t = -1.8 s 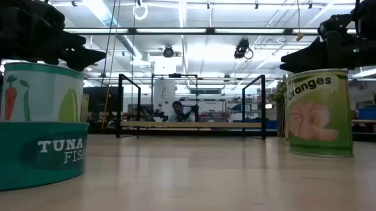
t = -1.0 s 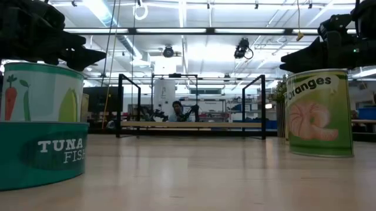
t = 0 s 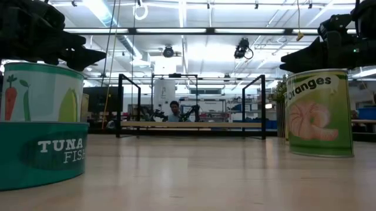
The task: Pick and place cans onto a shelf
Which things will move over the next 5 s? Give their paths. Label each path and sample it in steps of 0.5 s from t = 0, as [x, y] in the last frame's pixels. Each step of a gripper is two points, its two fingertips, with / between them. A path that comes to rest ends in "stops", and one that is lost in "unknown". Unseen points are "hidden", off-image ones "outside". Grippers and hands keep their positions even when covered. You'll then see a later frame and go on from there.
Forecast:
robot's left gripper: [105, 57]/[86, 43] [104, 64]/[88, 34] [104, 65]/[90, 35] [107, 45]/[92, 24] [105, 27]/[93, 8] [104, 19]/outside [104, 21]/[93, 2] [105, 23]/[93, 4] [105, 25]/[94, 5] [106, 26]/[94, 6] [106, 28]/[94, 8]
robot's right gripper: [280, 60]/[279, 67] [280, 60]/[279, 67] [280, 55]/[280, 62] [283, 31]/[286, 51] [284, 20]/[282, 42] [259, 29]/[260, 49] [248, 30]/[253, 50] [257, 48]/[263, 65] [371, 40]/[359, 56] [371, 98]/[361, 100] [321, 97]/[323, 102]

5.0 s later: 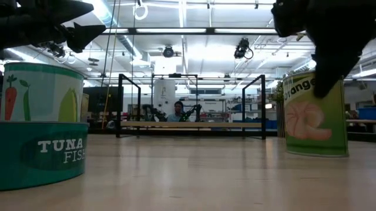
green oranges can: [316, 114] [304, 114] [265, 99] [233, 86] [221, 92] [223, 103] [225, 105] [226, 105] [228, 106] [230, 106] [231, 107]
robot's left gripper: [106, 28]/[94, 8] [106, 29]/[94, 9] [106, 29]/[94, 9] [107, 31]/[95, 10] [108, 35]/[97, 15] [108, 38]/[98, 18] stops
robot's right gripper: [321, 97]/[323, 102] [299, 100]/[305, 104] [270, 92]/[267, 98] [223, 70]/[223, 76] [217, 88]/[216, 89] [221, 94]/[221, 96] [230, 97]/[228, 96] [241, 97]/[238, 92] [223, 94]/[221, 86] [232, 95]/[228, 86] [235, 95]/[231, 86]

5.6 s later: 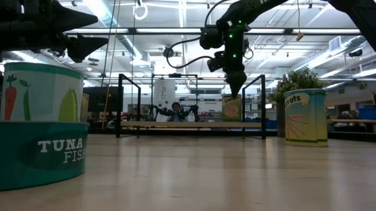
yellow and blue carrots can: [305, 118] [305, 118] [305, 118] [307, 118] [310, 118] [314, 118] [308, 117] [303, 116] [306, 116] [320, 116] [335, 117]
robot's right gripper: [233, 96]/[231, 87] [226, 86]/[224, 84] [233, 81]/[230, 81] [274, 89]/[267, 89] [284, 107]/[273, 99] [279, 106]/[277, 95] [300, 97]/[279, 88] [326, 109]/[298, 98] [300, 115]/[283, 104] [310, 114]/[296, 102] [338, 111]/[317, 97]

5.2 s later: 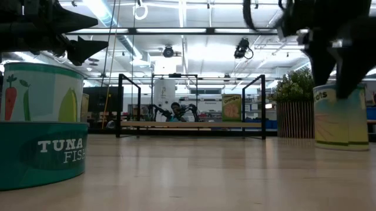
yellow and blue carrots can: [341, 117] [341, 117] [342, 117] [342, 118] [342, 118] [342, 118] [342, 118] [342, 118] [312, 108] [275, 95] [238, 93]
robot's right gripper: [344, 99]/[321, 90] [315, 90]/[295, 86] [308, 110]/[296, 100] [291, 102]/[283, 95] [321, 110]/[304, 108] [331, 111]/[310, 109] [351, 107]/[324, 107] outside/[349, 117] [369, 121]/[344, 121] [286, 98]/[287, 99] [240, 92]/[245, 91]

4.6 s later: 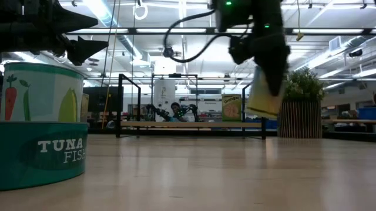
yellow and blue carrots can: [267, 93] [230, 93] [229, 103] [230, 104] [228, 105] [227, 105] [227, 105] [227, 105] [229, 105] [236, 105] [237, 105]
robot's right gripper: [276, 96]/[279, 97] [234, 96]/[241, 94] [232, 105]/[240, 103] [232, 105]/[242, 101] [230, 100]/[240, 95] [223, 80]/[231, 76] [211, 90]/[214, 81] [223, 99]/[224, 87] [215, 97]/[217, 84] [226, 101]/[226, 87] [214, 102]/[215, 89]

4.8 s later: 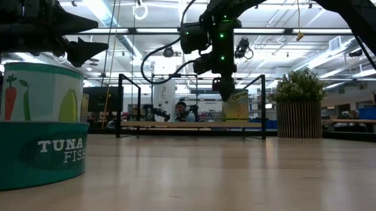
robot's left gripper: [108, 46]/[99, 26] [107, 47]/[91, 26] [110, 60]/[101, 40] [99, 64]/[95, 48] [24, 71]/[16, 51] [17, 87]/outside [43, 94]/[12, 101] [55, 95]/[25, 101] [59, 107]/[36, 111] [103, 92]/[105, 87] [160, 90]/[169, 88]
robot's right gripper: [225, 101]/[226, 86] [200, 101]/[203, 91] [205, 106]/[208, 94] [206, 82]/[209, 72] [195, 66]/[197, 61] [195, 66]/[197, 61] [195, 66]/[197, 62] [195, 66]/[197, 62] [195, 66]/[197, 62] [209, 60]/[209, 58] [224, 53]/[224, 53]

